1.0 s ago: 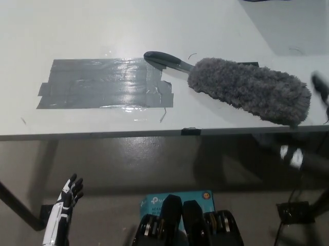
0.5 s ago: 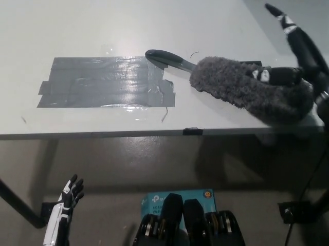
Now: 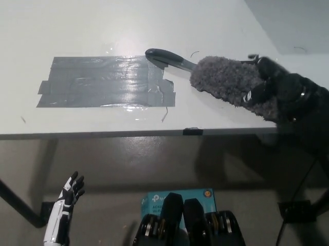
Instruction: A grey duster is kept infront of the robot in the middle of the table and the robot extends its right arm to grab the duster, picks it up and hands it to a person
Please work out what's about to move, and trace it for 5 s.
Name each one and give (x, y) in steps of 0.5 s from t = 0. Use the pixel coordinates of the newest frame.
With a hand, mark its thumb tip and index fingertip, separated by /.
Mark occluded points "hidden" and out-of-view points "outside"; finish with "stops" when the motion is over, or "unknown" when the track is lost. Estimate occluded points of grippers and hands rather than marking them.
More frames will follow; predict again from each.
grey fluffy duster: (237, 85) (237, 85) (238, 80) (227, 93) (219, 111) (210, 130) (199, 146) (205, 144) (224, 130) (235, 115) (226, 113)
left robot hand: (71, 190)/(77, 172) (70, 185)/(76, 166) (70, 183)/(76, 162) (69, 179)/(75, 158) (69, 177)/(75, 156) (69, 177)/(75, 156) (69, 177)/(75, 156) (69, 177)/(75, 156) (70, 175)/(75, 155) (70, 173)/(75, 153) (70, 170)/(75, 149)
right robot hand: (243, 104)/(249, 57) (244, 106)/(252, 68) (249, 98)/(254, 67) (243, 110)/(247, 81) (233, 131)/(238, 105) (221, 151)/(227, 130) (206, 169)/(215, 151) (205, 165)/(211, 150) (220, 148)/(215, 139) (230, 132)/(208, 127) (220, 126)/(196, 118)

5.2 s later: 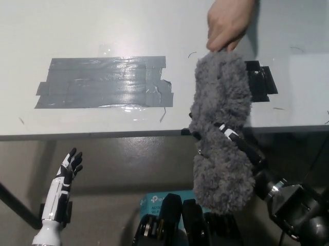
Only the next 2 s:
grey fluffy duster: (223, 113) (205, 106) (193, 97) hidden hidden
left robot hand: (69, 169)/(75, 148) (69, 168)/(75, 146) (70, 167)/(75, 146) (71, 168)/(76, 147) (71, 177)/(76, 156)
right robot hand: (216, 124)/(191, 115) (208, 125)/(184, 119) (212, 132)/(190, 122) (225, 150)/(208, 137) (244, 173)/(233, 162)
human hand: (211, 49)/(229, 50) (196, 45)/(213, 45) (189, 39)/(207, 39) outside outside

